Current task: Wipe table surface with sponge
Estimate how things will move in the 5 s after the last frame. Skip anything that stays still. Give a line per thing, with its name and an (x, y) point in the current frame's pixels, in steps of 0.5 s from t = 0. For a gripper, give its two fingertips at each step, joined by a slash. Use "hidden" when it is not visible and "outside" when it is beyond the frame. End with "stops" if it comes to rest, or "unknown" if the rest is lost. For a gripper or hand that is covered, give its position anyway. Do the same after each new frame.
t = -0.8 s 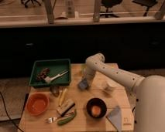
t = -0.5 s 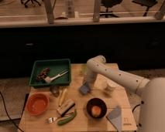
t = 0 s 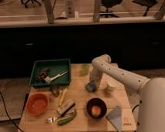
blue sponge: (91, 87) (86, 86) (86, 87) (90, 86) (91, 84) (88, 83) stops
robot's right gripper: (93, 85)/(92, 84) (88, 82)/(87, 82) (85, 86)/(84, 85) (93, 84)/(92, 84) (90, 82)/(89, 82) (88, 82)/(88, 81) stops

